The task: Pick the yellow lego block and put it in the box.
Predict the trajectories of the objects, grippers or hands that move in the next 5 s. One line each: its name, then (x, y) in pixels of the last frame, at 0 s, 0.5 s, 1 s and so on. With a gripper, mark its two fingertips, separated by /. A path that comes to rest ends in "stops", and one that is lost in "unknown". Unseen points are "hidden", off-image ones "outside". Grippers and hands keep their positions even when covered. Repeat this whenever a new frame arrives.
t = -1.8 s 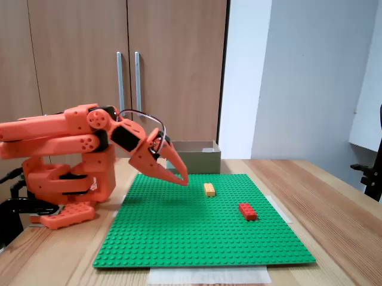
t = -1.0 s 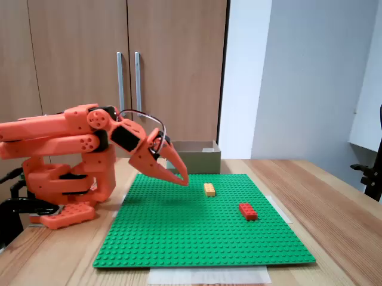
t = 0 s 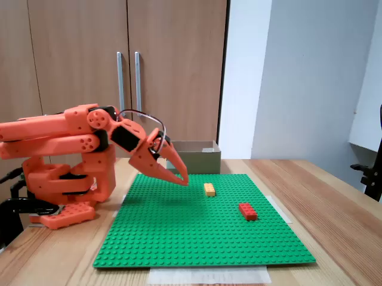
gripper: (184, 193)/(184, 193) (184, 193)/(184, 193) (184, 194)/(184, 194) (179, 179)/(179, 179) (187, 157)/(195, 155) (190, 156)/(221, 154) (190, 175)/(216, 172) (196, 185)/(217, 182) (202, 189)/(221, 188) (206, 193)/(223, 192) (207, 193)/(215, 192)

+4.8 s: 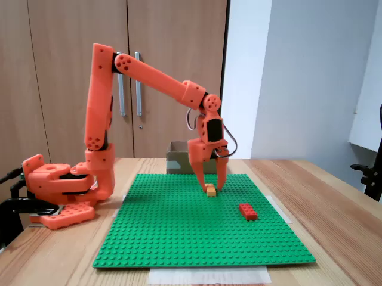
yellow lego block: (210, 189) (213, 174) (216, 158) (207, 119) (196, 110) (195, 129) (194, 148) hidden hidden hidden hidden
gripper: (207, 193)/(219, 192) (207, 193)/(214, 192) (213, 170)/(219, 168) (205, 119)/(210, 116) (190, 111)/(193, 108) (190, 133)/(193, 130) (192, 153)/(195, 151) (193, 161)/(196, 160) (189, 165)/(194, 163) (189, 160)/(195, 158) (193, 140)/(196, 137)

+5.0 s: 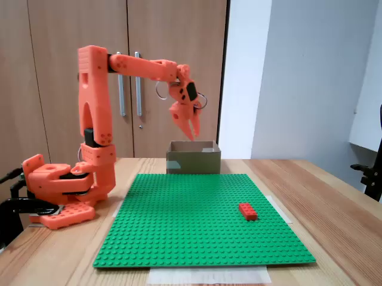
gripper: (193, 140)/(196, 137) (190, 118)/(190, 118) (221, 115)/(221, 115) (218, 112)/(218, 112) (210, 121)/(210, 121) (203, 150)/(203, 150) (193, 179)/(193, 179) (188, 192)/(188, 192) (186, 194)/(186, 194) stops

